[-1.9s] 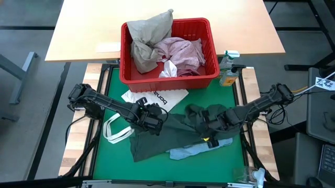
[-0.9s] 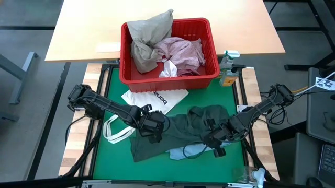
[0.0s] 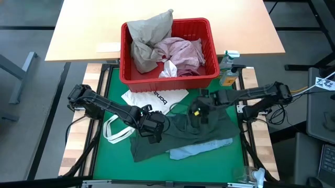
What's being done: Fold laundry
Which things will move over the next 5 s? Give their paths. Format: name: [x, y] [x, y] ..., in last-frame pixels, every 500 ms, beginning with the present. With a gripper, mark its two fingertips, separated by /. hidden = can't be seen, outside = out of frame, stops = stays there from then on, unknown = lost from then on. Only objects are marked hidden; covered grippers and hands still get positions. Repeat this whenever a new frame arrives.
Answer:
robot's right gripper: [195, 111]/[196, 105] [197, 110]/[197, 104] [203, 115]/[204, 110] [210, 121]/[210, 121] [220, 132]/[220, 132] [222, 137]/[222, 136] [224, 148]/[225, 143] [227, 149]/[227, 143] [228, 145]/[229, 139] [220, 118]/[224, 113] [215, 116]/[219, 112]

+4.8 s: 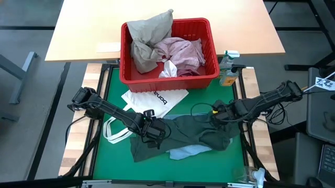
robot's left gripper: [157, 125]/[159, 132] [157, 125]/[159, 132] [158, 125]/[159, 132] [158, 125]/[159, 132] [158, 125]/[159, 132] [160, 123]/[162, 130] [173, 116]/[174, 123] [170, 124]/[170, 128] [166, 133]/[166, 134] [164, 141]/[165, 144] [160, 132]/[160, 139]
robot's right gripper: [216, 117]/[220, 113] [212, 116]/[216, 111] [212, 115]/[214, 110] [219, 116]/[220, 116] [227, 119]/[227, 118] [226, 118]/[227, 115] [224, 118]/[227, 113] stops

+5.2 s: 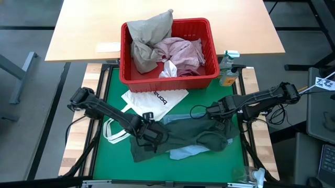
robot's left gripper: [156, 128]/[156, 136] [144, 118]/[146, 125] [137, 120]/[139, 126] [147, 124]/[149, 129] [149, 120]/[152, 125] [151, 123]/[153, 129] [151, 130]/[151, 130] [143, 146]/[143, 146] stops

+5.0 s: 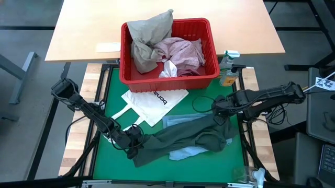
robot's right gripper: [221, 115]/[225, 111] [221, 117]/[223, 114] [220, 105]/[220, 105] [220, 102]/[220, 101] [225, 107]/[228, 102] [224, 113]/[228, 109] [222, 118]/[225, 115] [216, 110]/[216, 109] [228, 101]/[228, 100] [233, 111]/[234, 111] [233, 113]/[233, 112]

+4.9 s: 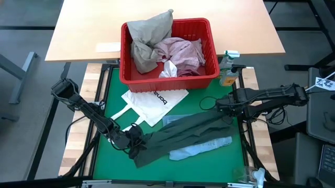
robot's right gripper: [233, 113]/[233, 112] [232, 113]/[235, 109] [228, 111]/[232, 107] [229, 121]/[232, 117] [226, 125]/[229, 121] [224, 127]/[224, 127] [231, 126]/[231, 126] [237, 123]/[237, 123] stops

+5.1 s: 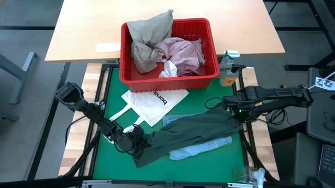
robot's left gripper: [151, 145]/[151, 146] [145, 155]/[145, 155] [142, 160]/[142, 160] [142, 158]/[142, 161] [147, 149]/[148, 152] [148, 148]/[149, 151] [148, 145]/[150, 148] [148, 142]/[150, 145] [149, 141]/[151, 144] [150, 143]/[150, 143] [146, 151]/[146, 151]
robot's right gripper: [239, 125]/[239, 124] [239, 125]/[239, 125] [238, 125]/[238, 125] [238, 125]/[238, 125] [237, 125]/[238, 124] [236, 126]/[239, 123] [227, 119]/[230, 116] [211, 119]/[214, 116] [209, 119]/[212, 116] stops

